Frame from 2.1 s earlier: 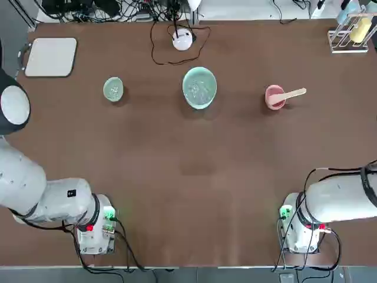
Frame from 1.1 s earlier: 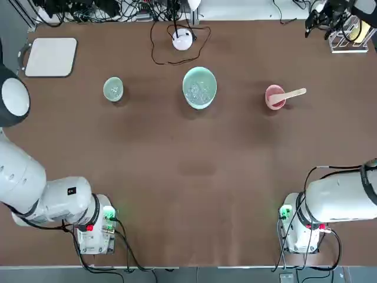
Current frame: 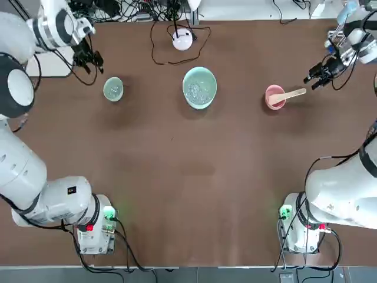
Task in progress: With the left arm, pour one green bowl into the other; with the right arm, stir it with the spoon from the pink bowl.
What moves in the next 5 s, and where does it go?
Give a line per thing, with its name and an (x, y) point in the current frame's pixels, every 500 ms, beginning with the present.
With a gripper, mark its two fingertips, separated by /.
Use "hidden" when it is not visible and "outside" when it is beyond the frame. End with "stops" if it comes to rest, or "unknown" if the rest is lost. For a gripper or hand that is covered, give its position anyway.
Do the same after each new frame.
small green bowl: (113, 89) (113, 89) (114, 89) (114, 89) (114, 82) (118, 60) (132, 43) (146, 44) (160, 45) (170, 49) (178, 52)
left gripper: (90, 74)/(103, 73) (97, 87)/(109, 87) (101, 89)/(109, 88) (105, 90)/(109, 89) (105, 83)/(108, 83) (107, 62)/(110, 62) (120, 46)/(124, 45) (135, 48)/(138, 47) (149, 50)/(152, 50) (160, 57)/(163, 56) (171, 64)/(173, 62)
right gripper: (305, 82)/(313, 88) (304, 87)/(309, 96) (303, 88)/(307, 96) (301, 89)/(304, 97) (300, 89)/(303, 98) (300, 92)/(301, 100) (299, 93)/(300, 101) (299, 93)/(300, 100) stops

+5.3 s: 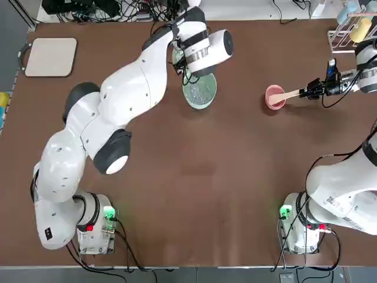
small green bowl: (183, 55) hidden (187, 54) (191, 56) (188, 62) (188, 63) (188, 64) (187, 65) (168, 55) (149, 45) (126, 35)
wooden spoon: (286, 96) (286, 96) (286, 96) (286, 94) (287, 91) (284, 78) (281, 64) (278, 51) (261, 50) (245, 49) (227, 52)
left gripper: (177, 68)/(180, 67) (184, 70)/(186, 68) (186, 68)/(188, 66) (186, 69)/(189, 67) (182, 75)/(185, 74) (182, 76)/(185, 75) (181, 76)/(185, 76) (181, 77)/(184, 77) (161, 65)/(164, 65) (141, 54)/(145, 53) (118, 43)/(121, 42)
right gripper: (299, 91)/(300, 97) (299, 91)/(300, 96) (299, 91)/(300, 96) (299, 91)/(300, 94) (301, 87)/(302, 90) (298, 71)/(299, 74) (295, 55)/(296, 58) (292, 39)/(294, 42) (273, 37)/(275, 40) (255, 34)/(257, 37) (234, 38)/(237, 40)

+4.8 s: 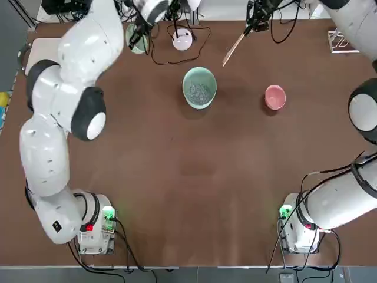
small green bowl: (137, 39) (114, 36) (109, 58) (103, 79) (104, 83) (106, 87) stops
wooden spoon: (234, 48) (218, 58) (211, 69) (204, 79) (204, 81) (200, 81) (198, 74) (205, 79) (205, 80) (200, 75) (203, 79)
left gripper: (130, 47)/(133, 46) (106, 44)/(109, 42) (100, 64)/(103, 62) (94, 84)/(97, 82) (95, 88)/(98, 86) (96, 92)/(101, 90) (92, 90)/(104, 87) (76, 60)/(92, 54) (59, 31)/(78, 25) outside outside
right gripper: (243, 33)/(246, 35) (223, 46)/(226, 47) (214, 58)/(217, 59) (205, 70)/(208, 71) (204, 74)/(207, 75) (199, 74)/(202, 74) (197, 65)/(201, 66) (203, 71)/(207, 72) (203, 72)/(207, 73) (199, 67)/(202, 67) (201, 71)/(205, 71)

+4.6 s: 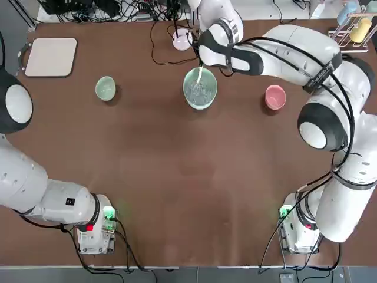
wooden spoon: (200, 74) (203, 81) (207, 68) (218, 58) (236, 54) (247, 57) (259, 60) (275, 65) (279, 72) (283, 78) (288, 82)
right gripper: (199, 66)/(203, 67) (202, 72)/(206, 73) (208, 56)/(211, 57) (219, 44)/(223, 45) (238, 39)/(242, 41) (252, 42)/(255, 43) (265, 44)/(268, 46) (283, 50)/(286, 52) (288, 57)/(291, 60) (293, 66)/(296, 69) (300, 72)/(302, 76)

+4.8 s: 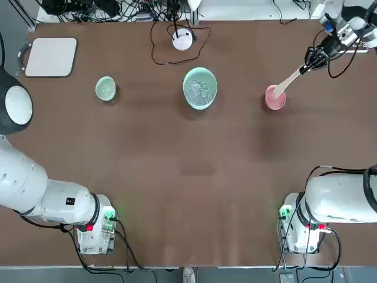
wooden spoon: (289, 81) (288, 84) (287, 86) (287, 89) (287, 90) (287, 92) (287, 94) stops
right gripper: (300, 70)/(302, 74) (300, 75)/(302, 78) (300, 79)/(301, 83) (300, 84)/(301, 88) (300, 84)/(301, 88) (300, 87)/(301, 91) (299, 88)/(300, 93) (298, 87)/(300, 94) (298, 85)/(301, 95) (300, 81)/(303, 93) (301, 77)/(305, 89)

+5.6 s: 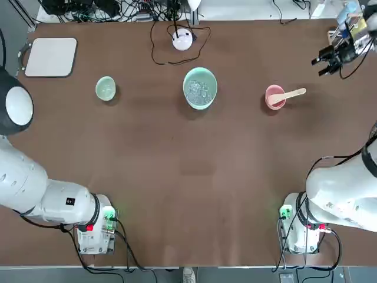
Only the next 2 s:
right gripper: (312, 62)/(319, 74) (309, 37)/(323, 44) (304, 18)/(323, 20) (307, 10)/(327, 10) (314, 8)/(336, 8)

